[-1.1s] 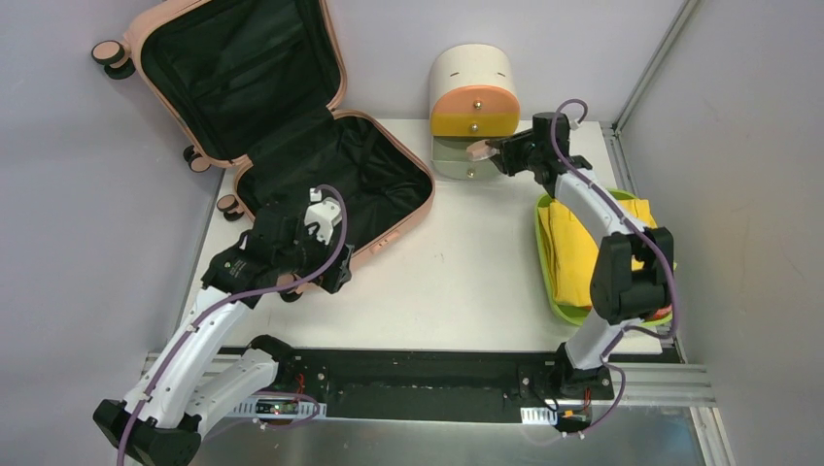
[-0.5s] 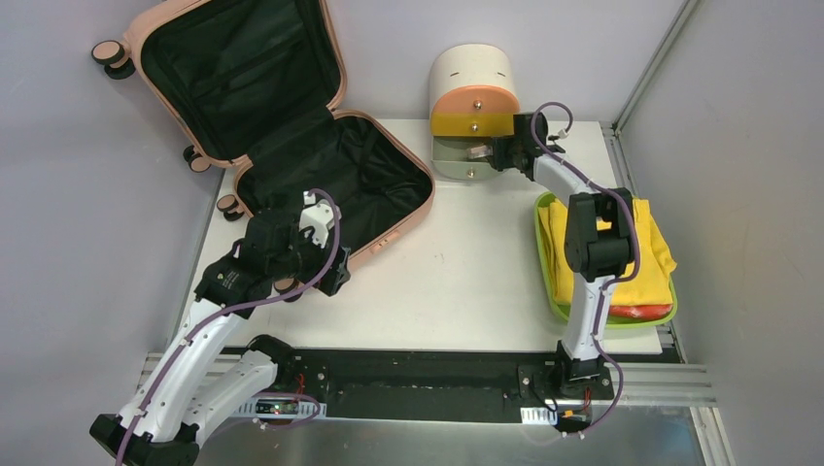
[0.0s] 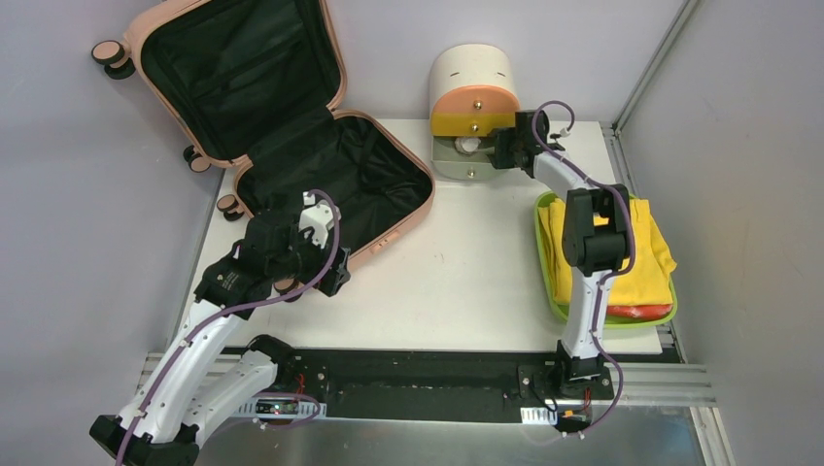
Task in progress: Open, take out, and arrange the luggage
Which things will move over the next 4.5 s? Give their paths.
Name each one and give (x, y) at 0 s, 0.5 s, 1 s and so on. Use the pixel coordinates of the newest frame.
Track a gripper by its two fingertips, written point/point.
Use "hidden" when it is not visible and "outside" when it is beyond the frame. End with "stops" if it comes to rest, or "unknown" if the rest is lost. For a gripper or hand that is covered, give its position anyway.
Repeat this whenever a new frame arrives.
robot's right gripper: (491, 136)/(491, 154) (500, 149)/(500, 151) (493, 167)/(493, 168) (485, 167)/(485, 168) (482, 153)/(482, 154) (480, 145)/(480, 145) (481, 140)/(481, 141) (488, 151)/(489, 158) (518, 208)/(546, 230) (533, 259)/(557, 279)

